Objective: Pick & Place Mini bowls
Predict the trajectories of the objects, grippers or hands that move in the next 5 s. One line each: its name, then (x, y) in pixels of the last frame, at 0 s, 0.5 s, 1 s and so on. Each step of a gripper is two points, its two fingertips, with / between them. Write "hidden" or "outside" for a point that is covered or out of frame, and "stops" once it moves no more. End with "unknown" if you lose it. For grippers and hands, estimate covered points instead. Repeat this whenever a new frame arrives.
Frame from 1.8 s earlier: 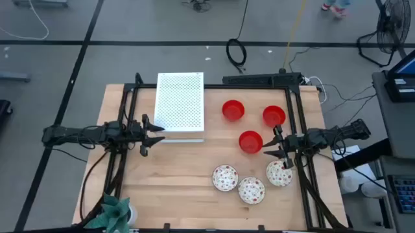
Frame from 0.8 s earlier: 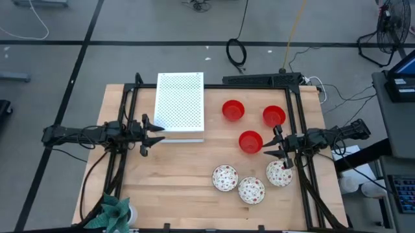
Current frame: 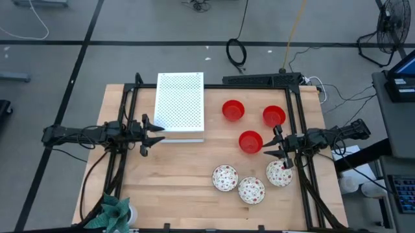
robot's right gripper: (262, 154)/(261, 150) (262, 154)/(261, 150) (262, 154)/(261, 150) (262, 154)/(261, 150) (262, 154)/(261, 150) (262, 154)/(261, 150) (262, 154)/(261, 150) (262, 154)/(261, 150) (262, 154)/(261, 149) (274, 146)/(271, 141) (272, 123)/(272, 119)

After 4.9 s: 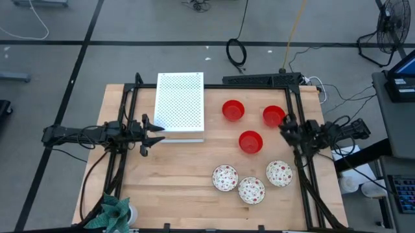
red mini bowl: (274, 116) (274, 116) (274, 116) (274, 116) (274, 116) (274, 116) (273, 116) (268, 111) (258, 96) (254, 95) (250, 95)
robot's right gripper: (276, 133)/(274, 129) (271, 109)/(277, 106) (283, 112)/(291, 109) (281, 118)/(288, 117) (281, 116)/(286, 116) (280, 117)/(284, 116) (280, 117)/(283, 116) (280, 114)/(280, 114) (266, 90)/(266, 90) (262, 89)/(262, 89) (262, 89)/(262, 89)

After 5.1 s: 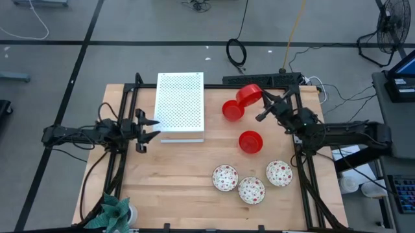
red mini bowl: (249, 95) (237, 92) (232, 92) (229, 93) (228, 92) (212, 83) (195, 78) (184, 79) (173, 81) (167, 83) (166, 85)
robot's left gripper: (160, 123)/(160, 132) (158, 104)/(163, 112) (199, 98)/(205, 106) (219, 96)/(224, 104) (214, 88)/(219, 94) (208, 83)/(209, 83) (159, 54)/(159, 54) (156, 60)/(156, 60) (163, 77)/(163, 77) (155, 83)/(155, 83) (156, 82)/(157, 82)
robot's right gripper: (261, 89)/(261, 89) (248, 87)/(248, 87) (240, 86)/(240, 86) (240, 88)/(240, 88) (240, 90)/(240, 90) (237, 93)/(238, 92) stops

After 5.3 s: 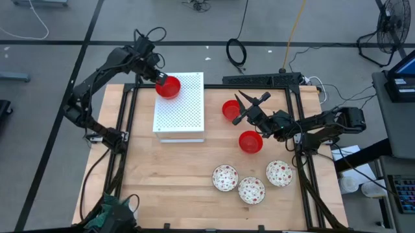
red mini bowl: (250, 142) (250, 142) (250, 142) (250, 142) (250, 142) (250, 142) (250, 142) (251, 142) (252, 142) (257, 135) (259, 131)
robot's left gripper: (160, 78)/(161, 79) (166, 66)/(169, 72) (168, 102)/(166, 113) (184, 115)/(185, 126) (188, 117)/(189, 128) stops
robot's right gripper: (236, 93)/(239, 91) (248, 87)/(251, 86) (233, 121)/(234, 118) (257, 133)/(259, 130) (262, 134)/(264, 132) (259, 139)/(263, 136) (260, 141)/(264, 137) (260, 142)/(264, 139) (259, 140)/(264, 136) (262, 122)/(267, 118) (262, 128)/(266, 124)

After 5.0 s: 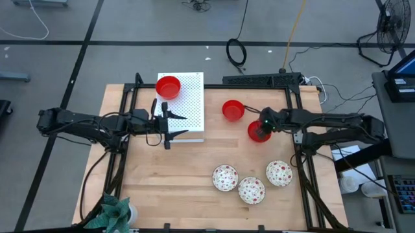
red mini bowl: (259, 131) (259, 131) (259, 131) (259, 131) (259, 132) (261, 134) (259, 134) (256, 132) (253, 130) (246, 126) (237, 115)
robot's right gripper: (262, 128)/(266, 124) (267, 131)/(272, 128) (266, 131)/(271, 128) (266, 131)/(270, 128) (267, 130)/(269, 129) (268, 129)/(268, 129) (268, 129)/(268, 129) (265, 126)/(265, 126) (261, 123)/(261, 123) (252, 117)/(252, 117) (244, 104)/(244, 104)

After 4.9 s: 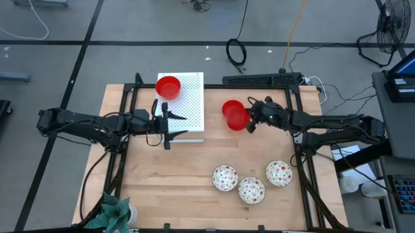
red mini bowl: (239, 118) (232, 99) (226, 91) (225, 82) (224, 83) (222, 83) (220, 82) (212, 81) (196, 76) (179, 75) (169, 76)
robot's left gripper: (188, 119)/(189, 130) (188, 119)/(189, 130) (191, 118)/(192, 129) (201, 95)/(207, 105) (211, 85)/(217, 95) (208, 80)/(215, 89) (209, 82)/(212, 85) (205, 78)/(205, 78) (185, 70)/(185, 70) (165, 69)/(165, 69) (147, 64)/(147, 64)
robot's right gripper: (245, 109)/(245, 109) (243, 91)/(243, 91) (237, 85)/(237, 85) (238, 79)/(238, 79) (237, 80)/(237, 80) (236, 82)/(236, 82) (235, 82)/(235, 82) (230, 89)/(231, 88) (228, 90)/(231, 87) (230, 92)/(232, 89) (240, 117)/(240, 117)

